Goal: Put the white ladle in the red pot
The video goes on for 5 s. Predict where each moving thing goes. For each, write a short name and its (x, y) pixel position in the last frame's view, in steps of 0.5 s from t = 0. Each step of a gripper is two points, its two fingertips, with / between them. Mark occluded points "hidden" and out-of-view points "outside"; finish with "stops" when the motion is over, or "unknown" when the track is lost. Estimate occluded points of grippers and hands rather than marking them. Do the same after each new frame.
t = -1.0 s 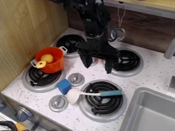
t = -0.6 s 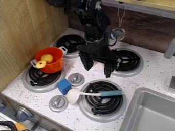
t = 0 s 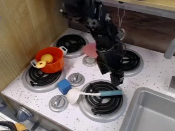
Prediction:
white ladle with teal handle: (93, 95) (93, 95) (93, 95) (93, 94) (93, 94) (91, 91) (87, 75) (81, 61) (73, 55) (65, 53) (61, 55)
black robot gripper: (103, 74)/(115, 86) (105, 82)/(113, 94) (109, 88)/(116, 99) (112, 91)/(116, 100) (112, 91)/(116, 99) (111, 88)/(114, 95) (105, 73)/(107, 79) (98, 61)/(100, 66) (88, 57)/(89, 62) (78, 55)/(78, 60) (74, 56)/(74, 60)

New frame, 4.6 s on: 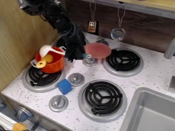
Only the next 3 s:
white ladle with teal handle: (63, 54) (61, 55) (62, 58) (69, 63) stops
black robot gripper: (75, 55)/(76, 60) (73, 56)/(73, 60) (70, 56)/(72, 61) (67, 54)/(73, 62) (71, 56)/(78, 64) (86, 61)/(91, 70) (97, 63)/(111, 75)

